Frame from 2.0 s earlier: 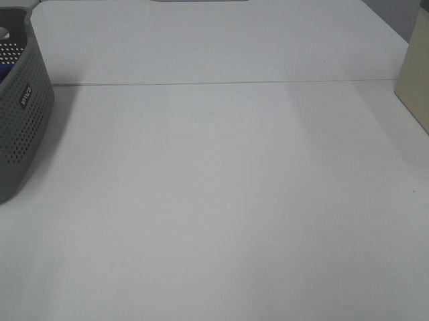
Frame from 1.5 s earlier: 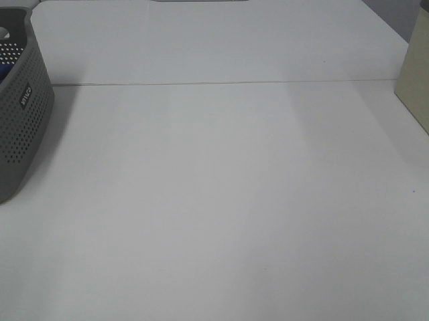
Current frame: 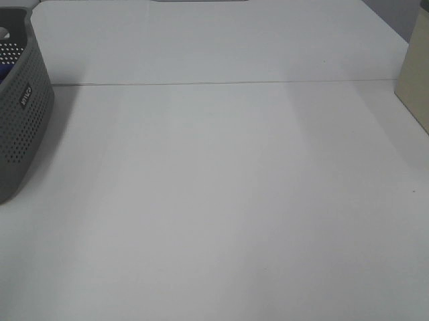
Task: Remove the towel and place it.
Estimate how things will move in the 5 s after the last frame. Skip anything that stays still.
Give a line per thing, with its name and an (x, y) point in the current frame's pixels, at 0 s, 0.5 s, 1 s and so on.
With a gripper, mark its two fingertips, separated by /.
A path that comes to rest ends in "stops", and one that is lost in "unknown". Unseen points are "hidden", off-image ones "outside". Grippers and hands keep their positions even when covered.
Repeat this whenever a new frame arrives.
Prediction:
blue towel: (4, 72) (4, 72) (4, 72) (4, 72) (4, 72) (4, 72) (4, 72) (4, 72) (4, 72) (4, 68) (3, 59)

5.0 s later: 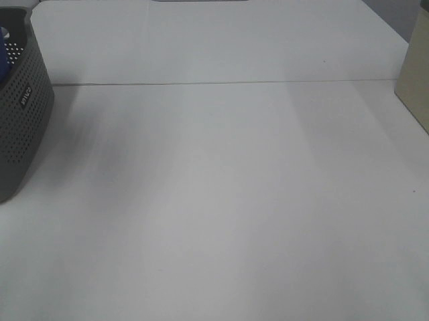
blue towel: (3, 59) (54, 37) (96, 48) (119, 52) (118, 53) (125, 50) (139, 41) (153, 31) (287, 70) (228, 58) (244, 41)
right gripper: outside (407, 89)/(363, 121) (294, 29)/(272, 53) (214, 26)/(201, 47) (191, 54)/(182, 67) (182, 72)/(179, 74) outside outside outside outside outside

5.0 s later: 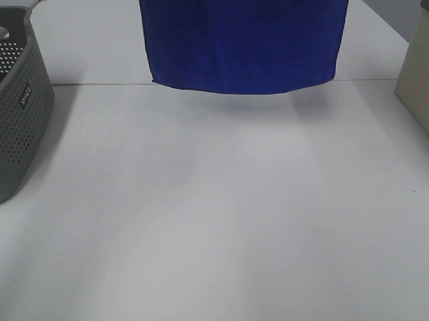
blue towel: (244, 41) (233, 48) (221, 47) (213, 45) (207, 48) (201, 53) (200, 55) (208, 56) (206, 59) (194, 60) (191, 70)

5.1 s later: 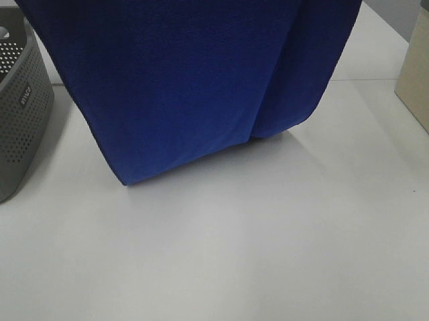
blue towel: (190, 72) (187, 80) (195, 121) (205, 164) (211, 195) (216, 217) (220, 238) (219, 238) (217, 238) stops

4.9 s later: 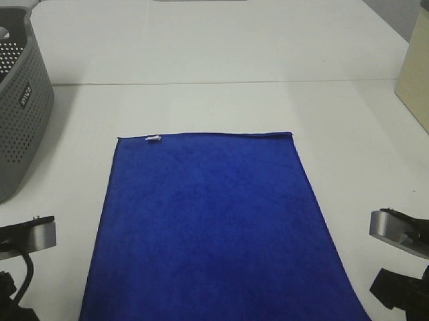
left gripper: outside outside outside (63, 318)/(12, 317) (30, 194)/(2, 198) (46, 165)/(16, 171) (70, 154)/(35, 161) (95, 146)/(61, 153) (121, 138)/(92, 145) (129, 138)/(102, 146) (125, 145)/(98, 153)
right gripper: outside outside outside (361, 239)/(412, 249) (391, 118)/(427, 135) (383, 94)/(414, 113) (368, 87)/(397, 107) (352, 92)/(379, 112) (334, 118)/(358, 134) (316, 133)/(338, 146) (303, 132)/(325, 142)

